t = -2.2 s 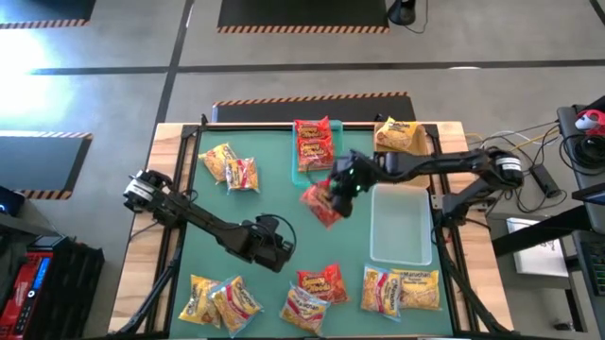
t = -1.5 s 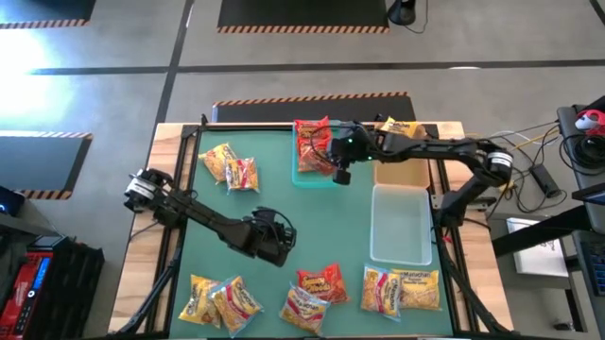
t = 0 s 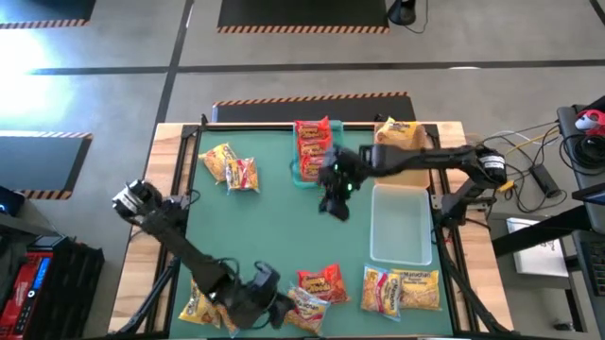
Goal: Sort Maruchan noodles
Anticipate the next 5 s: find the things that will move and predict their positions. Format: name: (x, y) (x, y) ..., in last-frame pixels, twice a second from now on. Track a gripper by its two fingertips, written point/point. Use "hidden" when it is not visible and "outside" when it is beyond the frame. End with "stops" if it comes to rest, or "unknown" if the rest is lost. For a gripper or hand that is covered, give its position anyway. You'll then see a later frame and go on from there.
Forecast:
yellow ramen packet with pink stripe: (304, 309) (305, 308) (307, 306) (311, 299) (314, 287) (316, 282) stops
red ramen packet: (322, 284) (322, 284) (323, 284) (327, 283) (336, 280) (341, 280) (344, 278) stops
robot's left gripper: (295, 302)/(297, 305) (283, 329)/(286, 332) (297, 331)/(300, 335) (297, 320)/(300, 323) (302, 297)/(305, 300) (306, 290)/(309, 293) (306, 288)/(309, 291) (309, 284)/(312, 287) (309, 284)/(312, 287) (307, 286)/(311, 288) (300, 288)/(304, 290)
robot's right gripper: (320, 211)/(320, 207) (324, 246)/(325, 240) (328, 257)/(330, 248) (328, 278)/(330, 270) (330, 286)/(332, 278) (327, 284)/(329, 276) (324, 282)/(328, 268) (322, 279)/(328, 266) (322, 281)/(327, 269) (324, 279)/(326, 273) (325, 280)/(325, 278)

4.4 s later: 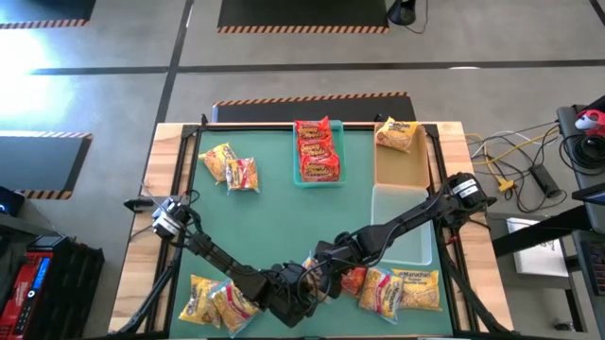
yellow ramen packet with pink stripe: (318, 278) (316, 279) (317, 274) (334, 240) (356, 216) (387, 207) (396, 202) (397, 199) (396, 196) stops
robot's left gripper: (309, 284)/(312, 287) (300, 287)/(304, 290) (300, 289)/(303, 291) (299, 289)/(303, 292) (301, 282)/(305, 284) (304, 271)/(308, 273) (305, 266)/(309, 268) stops
robot's right gripper: (324, 278)/(326, 272) (326, 280)/(326, 277) (321, 280)/(321, 280) (333, 246)/(333, 246) (377, 211)/(377, 211) (400, 205)/(400, 205) (408, 205)/(408, 204) (399, 201)/(399, 200) (397, 194)/(397, 193) (399, 183)/(400, 175) (391, 173)/(395, 166)

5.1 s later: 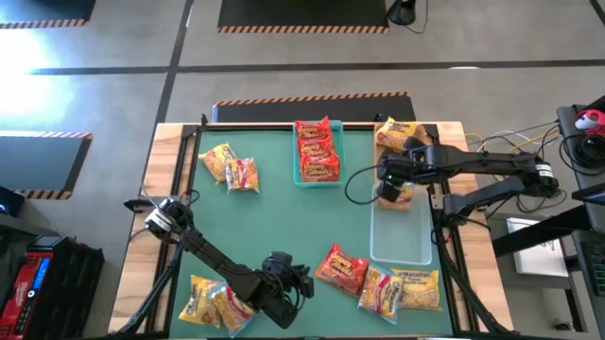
robot's left gripper: (306, 266)/(309, 267) (309, 271)/(313, 273) (328, 278)/(331, 281) (333, 274)/(336, 277) (324, 266)/(328, 269) (322, 271)/(325, 273) (320, 272)/(323, 275) (317, 274)/(321, 277) (318, 273)/(321, 276) (320, 274)/(324, 277) (318, 285)/(321, 287)
robot's right gripper: (388, 171)/(391, 165) (368, 235)/(370, 230) (360, 261)/(363, 255) (360, 262)/(362, 257) (358, 260)/(360, 254) (353, 254)/(356, 246) (347, 263)/(351, 252) (338, 270)/(342, 259) (335, 272)/(338, 262) stops

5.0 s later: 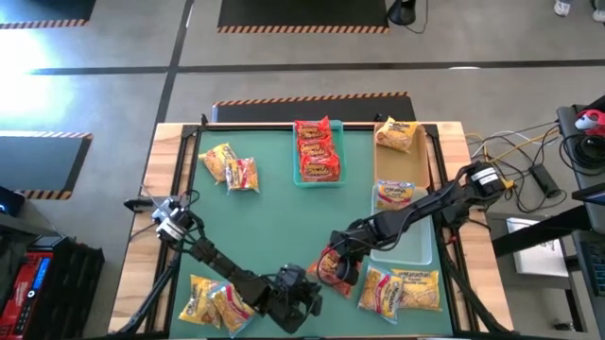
red ramen packet: (335, 271) (325, 251) (316, 203) (316, 187) (318, 176) (319, 166) (320, 165) (320, 167) stops
robot's left gripper: (318, 285)/(321, 287) (317, 285)/(321, 287) (309, 282)/(313, 284) (306, 261)/(310, 262) (310, 245)/(313, 245) (310, 243)/(314, 243) (309, 242)/(313, 242) (307, 242)/(311, 242) (306, 243)/(310, 244) (297, 250)/(301, 251) (304, 265)/(308, 268)
robot's right gripper: (337, 270)/(338, 265) (330, 257)/(331, 252) (321, 206)/(322, 202) (329, 163)/(330, 158) (333, 171)/(333, 167) (333, 168)/(333, 163) (332, 169)/(332, 165) (330, 175)/(330, 172) (331, 164)/(333, 157) (340, 209)/(341, 204) (364, 261)/(366, 256)

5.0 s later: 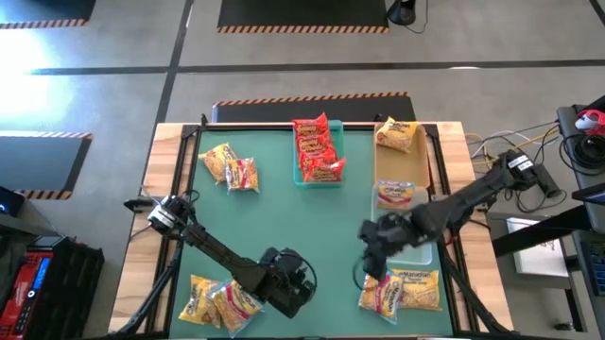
yellow ramen packet with pink stripe: (381, 293) (380, 292) (372, 288) (342, 274) stops
robot's left gripper: (303, 264)/(306, 267) (322, 274)/(325, 279) (324, 277)/(327, 281) (324, 278)/(326, 282) (328, 268)/(330, 273) stops
robot's right gripper: (363, 258)/(364, 253) (380, 293)/(383, 289) (376, 291)/(377, 286) (336, 270)/(336, 265) (352, 263)/(353, 258) (363, 276)/(365, 272) (363, 275)/(364, 270) (361, 278)/(365, 268) (352, 275)/(359, 265) (353, 265)/(360, 256) (350, 262)/(356, 257)

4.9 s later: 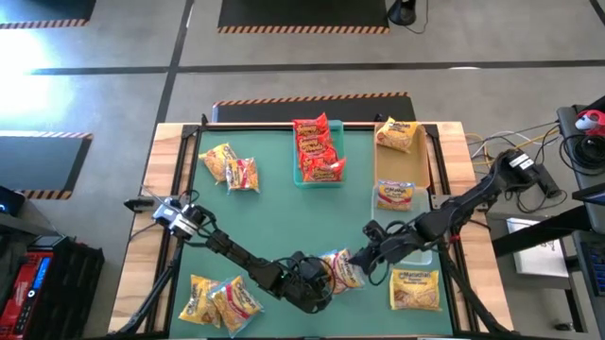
yellow ramen packet with pink stripe: (394, 195) (394, 195) (406, 199) stops

